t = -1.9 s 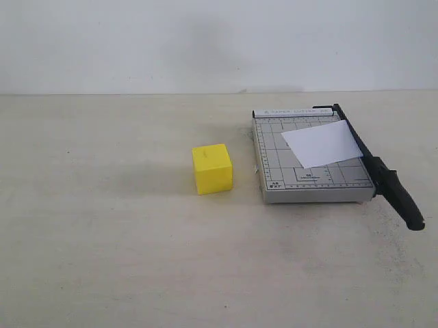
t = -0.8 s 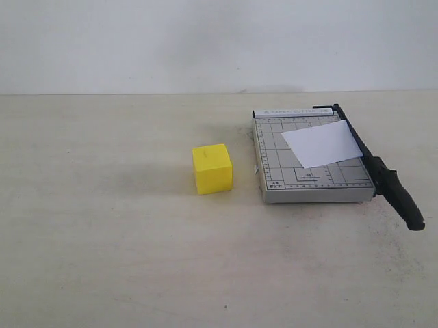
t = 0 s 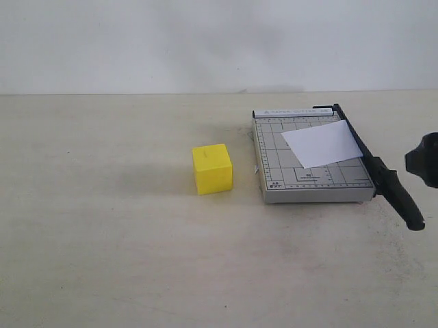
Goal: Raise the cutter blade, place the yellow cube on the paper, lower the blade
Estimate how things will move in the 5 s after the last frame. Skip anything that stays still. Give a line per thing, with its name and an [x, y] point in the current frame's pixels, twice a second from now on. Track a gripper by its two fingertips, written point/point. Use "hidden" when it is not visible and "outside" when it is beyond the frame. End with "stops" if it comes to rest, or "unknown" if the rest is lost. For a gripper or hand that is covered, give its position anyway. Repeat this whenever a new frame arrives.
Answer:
black cutter blade with handle: [381, 172] [381, 172] [381, 172] [381, 172] [389, 145] [396, 122] [396, 113] [396, 105] stops
robot's right gripper: outside [411, 150]/outside [405, 165]/outside [406, 190]/[434, 190] [417, 177]/[433, 177] outside outside outside outside outside outside

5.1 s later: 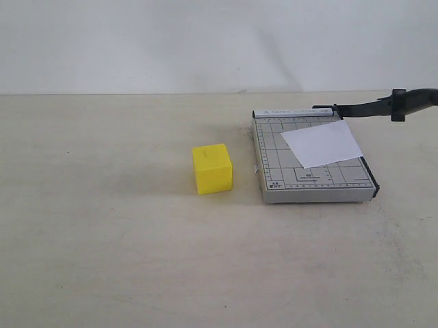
white sheet of paper: [322, 143] [322, 143] [322, 143] [322, 143] [322, 143] [325, 143] [330, 141] [340, 144] [345, 148] stops
robot's left gripper: outside outside [74, 81]/[77, 81] [163, 113]/[166, 112] [281, 141]/[284, 142] [318, 139]/[320, 140] [321, 155]/[323, 157] [338, 161]/[340, 163] [341, 164]/[343, 166] [348, 139]/[351, 140] [327, 126]/[330, 127]

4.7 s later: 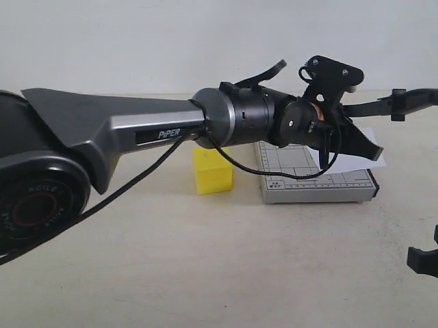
yellow cube: [212, 169] [212, 169] [212, 169] [212, 169] [212, 169] [224, 157] [276, 132] [326, 125] [324, 134] [323, 139] [326, 140]
robot's left gripper: [348, 134]/[351, 135] [240, 113]/[242, 113] [200, 155]/[203, 155] [203, 135]/[263, 134] [199, 147]/[251, 153] [203, 145]/[236, 149] [303, 92]/[338, 104] [343, 87]/[368, 113] [339, 111]/[359, 138] [340, 109]/[360, 136] [341, 103]/[368, 133]

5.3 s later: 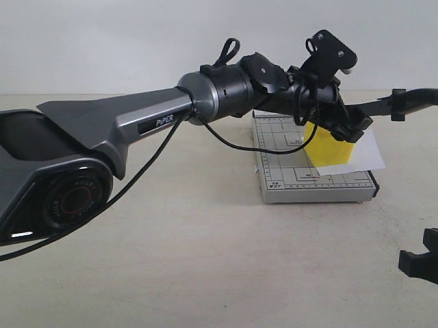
robot's left gripper: [341, 94]/[372, 123] [377, 89]/[379, 90] [314, 111]/[316, 111] [184, 112]/[186, 113] outside outside outside outside outside stops
robot's right gripper: outside outside outside outside outside outside outside outside outside [432, 84]/outside [436, 92]/outside

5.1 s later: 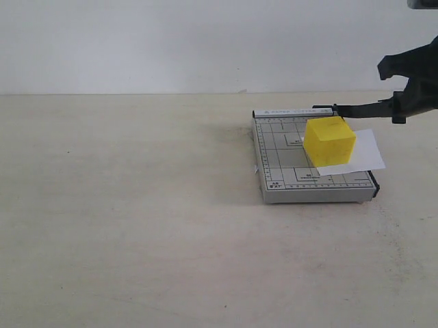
black cutter blade with handle: [396, 107] [383, 164] [379, 174] stops
robot's right gripper: [435, 92]/outside [401, 186]/[416, 187] [396, 201]/[410, 201] [393, 216]/[422, 215] outside outside outside outside outside stops

